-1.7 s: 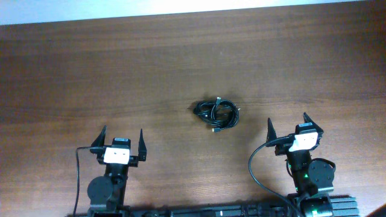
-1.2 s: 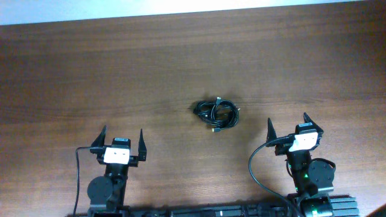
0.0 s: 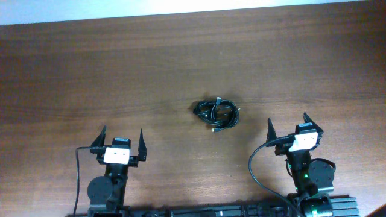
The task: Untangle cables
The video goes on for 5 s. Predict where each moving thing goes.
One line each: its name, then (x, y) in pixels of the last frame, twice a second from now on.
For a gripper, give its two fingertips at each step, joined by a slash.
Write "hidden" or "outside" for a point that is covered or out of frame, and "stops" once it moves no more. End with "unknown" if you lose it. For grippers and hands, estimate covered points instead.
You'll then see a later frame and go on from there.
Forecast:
robot's left gripper: (107, 126)/(141, 129) (107, 126)/(141, 129) (110, 128)/(143, 133) (110, 121)/(144, 128) (141, 100)/(168, 116) (173, 88)/(195, 106) (184, 93)/(205, 111) (187, 105)/(213, 109) (186, 114)/(213, 111) (183, 117)/(210, 113) (185, 115)/(211, 109)

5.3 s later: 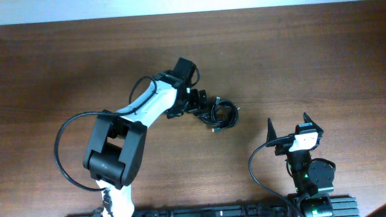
tangled black cable bundle: (217, 114) (220, 116) (219, 117) (215, 115) (216, 115) (225, 88) (245, 80) (249, 72) (251, 64) (259, 65) (271, 74)
robot's left gripper: (181, 113)/(206, 107) (184, 118)/(209, 115) (186, 118)/(206, 117) (194, 119)/(198, 119) (198, 115)/(198, 115) (208, 81)/(208, 81) (226, 74)/(226, 74) (228, 63)/(228, 63) (229, 57)/(229, 57) (234, 65)/(234, 65) (248, 74)/(248, 74)
robot's right gripper: (270, 119)/(303, 114) (270, 119)/(303, 114) (270, 119)/(303, 114) (270, 119)/(303, 114) (270, 119)/(303, 114) (270, 119)/(302, 114) (264, 126)/(296, 114) (285, 131)/(324, 119) (255, 120)/(280, 105) (261, 92)/(266, 112) (269, 88)/(270, 110)

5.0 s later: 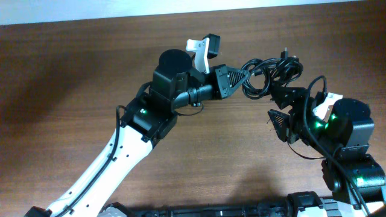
tangled black cable bundle: (271, 74) (273, 77) (271, 81) (249, 64) (241, 86) (245, 104) (249, 117) (253, 122) (256, 114) (264, 104) (265, 104)
robot's left gripper: (248, 74)/(248, 74) (260, 77)/(260, 77) (269, 72)/(269, 72) (242, 60)/(242, 60) (239, 93)/(239, 93) (240, 106)/(240, 106) (240, 117)/(240, 117) (247, 117)/(247, 117) (221, 71)/(236, 101) (217, 72)/(229, 102) (243, 85)/(241, 124)
robot's right gripper: (269, 88)/(270, 110) (269, 88)/(269, 107) (262, 93)/(264, 103) (256, 97)/(263, 102) (246, 112)/(259, 103) (246, 117)/(258, 105) (246, 120)/(259, 107) (247, 121)/(248, 120) (252, 109)/(252, 109) (264, 96)/(264, 96) (263, 100)/(263, 99)

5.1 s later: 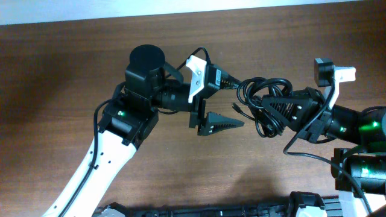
tangled black cable bundle: (265, 104) (265, 106) (265, 107) (261, 99) (258, 95) (261, 92) (264, 92) (265, 93) (264, 94) (261, 94) (259, 94)
robot's left gripper: (244, 87)/(242, 124) (251, 98)/(250, 121) (254, 108)/(254, 108) (228, 82)/(228, 82) (198, 64)/(196, 90) (222, 79)/(214, 116) (243, 74)/(249, 110) (254, 84)/(257, 104) (259, 95)/(260, 96) (246, 85)/(246, 85) (226, 71)/(226, 72)
robot's right gripper: (263, 100)/(263, 100) (263, 103)/(263, 102) (263, 104)/(263, 104) (260, 94)/(260, 94) (259, 91)/(259, 91) (262, 88)/(262, 88) (264, 87)/(264, 87) (264, 88)/(264, 87) (264, 89)/(264, 89) (262, 88)/(262, 88) (260, 90)/(260, 90)

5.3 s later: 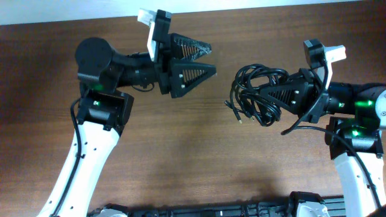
tangled black cable bundle: (258, 94) (258, 93) (261, 79) (266, 65) (270, 58) (266, 62) (276, 57) (277, 57) (275, 62) (270, 64) (261, 63)
robot's left gripper: (210, 49)/(215, 70) (226, 68)/(226, 95) (237, 66)/(241, 93) (236, 49)/(249, 70) (250, 49)/(269, 67) (250, 47)/(271, 63) (242, 43)/(261, 57) (260, 60)/(278, 77) (261, 57)/(281, 72) (268, 50)/(282, 62) (272, 53)/(272, 53)
robot's right gripper: (261, 91)/(261, 90) (261, 91)/(261, 90) (263, 77)/(263, 77) (269, 55)/(269, 54) (267, 56)/(267, 55) (261, 61)/(261, 61) (275, 55)/(275, 55) (275, 55)/(275, 55) (272, 62)/(272, 62) (271, 66)/(271, 66) (271, 67)/(271, 67)

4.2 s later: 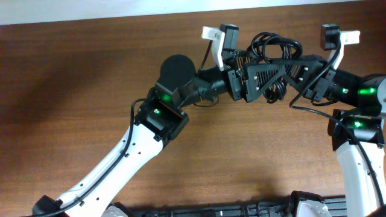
tangled black cable bundle: (274, 64) (266, 63) (257, 63) (235, 62) (226, 62) (233, 73) (243, 88) (252, 100) (256, 108) (242, 87) (239, 84)
robot's left gripper: (264, 55)/(283, 68) (272, 53)/(272, 53) (261, 48)/(262, 49) (228, 44)/(228, 45) (224, 44)/(225, 44) (233, 60)/(234, 61) (254, 83)/(254, 83) (261, 92)/(261, 93) (264, 94)/(264, 95) (230, 62)/(231, 63) (233, 67)/(234, 67)
robot's right gripper: (272, 64)/(272, 63) (271, 67)/(271, 67) (271, 70)/(270, 66) (277, 56)/(276, 51) (281, 48)/(293, 50) (251, 93)/(278, 71) (267, 98)/(285, 84) (265, 99)/(277, 89) (273, 96)/(273, 96) (270, 99)/(270, 99) (261, 109)/(280, 92)

